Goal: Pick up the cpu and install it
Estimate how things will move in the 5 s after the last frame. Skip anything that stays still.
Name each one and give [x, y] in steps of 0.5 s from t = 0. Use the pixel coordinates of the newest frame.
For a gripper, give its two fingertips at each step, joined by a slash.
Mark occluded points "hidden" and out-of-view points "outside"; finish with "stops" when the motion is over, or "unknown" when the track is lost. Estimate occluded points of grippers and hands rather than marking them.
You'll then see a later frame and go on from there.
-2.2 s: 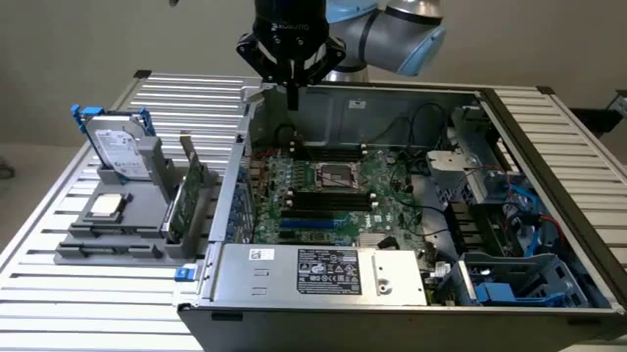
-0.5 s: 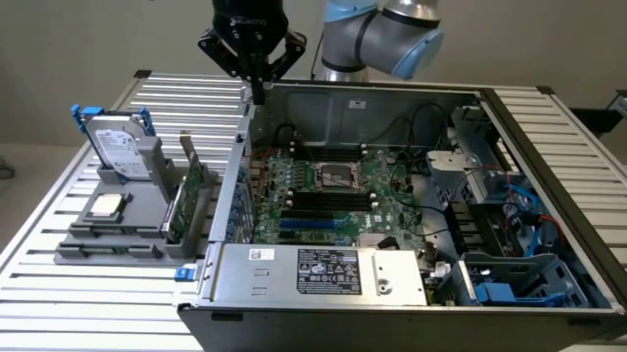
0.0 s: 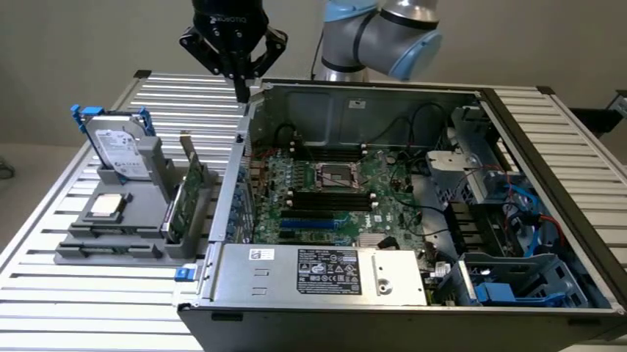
gripper: [246, 98]/[245, 98] [230, 95]/[229, 95] [215, 93]/[214, 93] [199, 92]/[199, 92] [184, 92]/[184, 92] [169, 92]/[169, 92] [153, 92]/[153, 92] [138, 93]/[137, 93] [123, 95]/[123, 95] [109, 98]/[109, 98] [95, 101]/[94, 101]

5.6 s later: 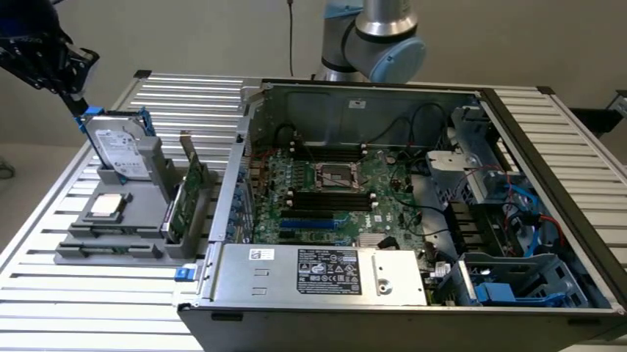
gripper: [81, 110]/[81, 110] [75, 115]/[75, 115] [71, 123]/[70, 123] [69, 126]/[69, 126] [69, 128]/[69, 128] [71, 129]/[69, 129] [80, 130]/[61, 130] [86, 135]/[58, 135] [88, 141]/[60, 141] [90, 147]/[62, 147] [91, 153]/[64, 153]

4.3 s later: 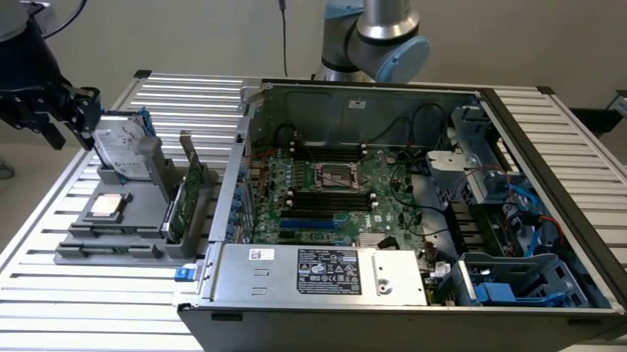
gripper: [89, 145]/[61, 145] [91, 151]/[63, 151] [92, 157]/[65, 156] [95, 161]/[68, 161] [96, 165]/[69, 164] [97, 168]/[70, 168] [98, 171]/[72, 171] [103, 174]/[68, 173] [105, 178]/[70, 177] [106, 183]/[71, 183] [109, 188]/[74, 188]

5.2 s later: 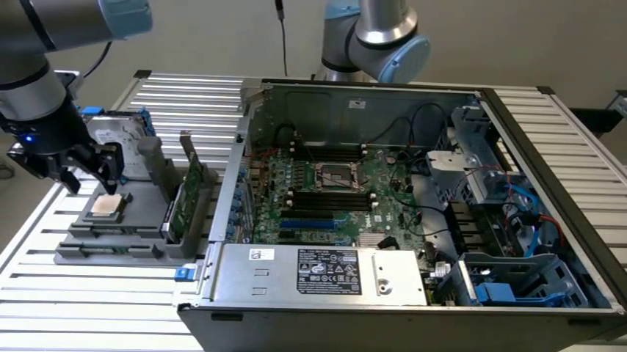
gripper: [111, 190]/[77, 190] [116, 193]/[83, 193] [117, 196]/[84, 196] [119, 198]/[86, 198] [120, 201]/[87, 200] [122, 202]/[89, 202] stops

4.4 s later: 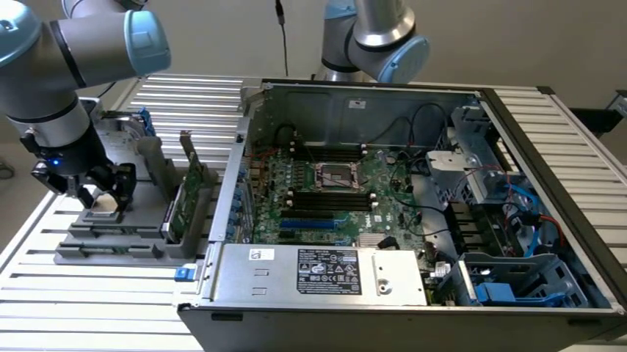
square silver CPU: [106, 204] [105, 204] [105, 204] [105, 204] [105, 204] [103, 203] [100, 199] [96, 193] [95, 183] [93, 173] [92, 163]
gripper: [122, 205]/[90, 205] [122, 205]/[90, 205] [121, 205]/[91, 205] [120, 206]/[92, 205] [120, 206]/[92, 205] [119, 205]/[92, 204] [116, 200]/[88, 200] [112, 193]/[83, 193] [110, 185]/[81, 184] [110, 175]/[79, 174] [108, 165]/[76, 164]

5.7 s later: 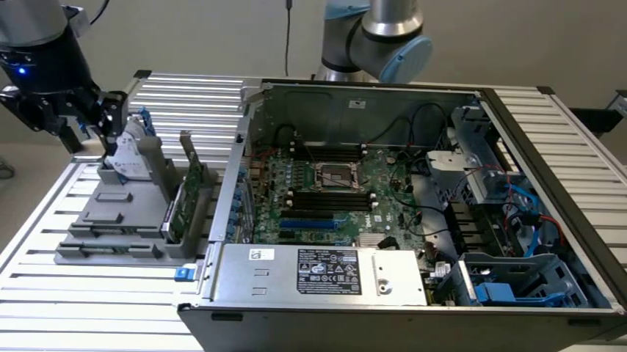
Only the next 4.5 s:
square silver CPU: [90, 150] [94, 138] [101, 126] [109, 113] [118, 99] [127, 86] [138, 73] [149, 61] [164, 53] [182, 48]
gripper: [111, 150]/[78, 149] [115, 139]/[81, 137] [122, 127]/[87, 124] [131, 114]/[94, 111] [141, 101]/[103, 97] [152, 88]/[112, 83] [163, 74]/[122, 69] [175, 63]/[132, 56] [190, 54]/[147, 47] [208, 52]/[165, 44]

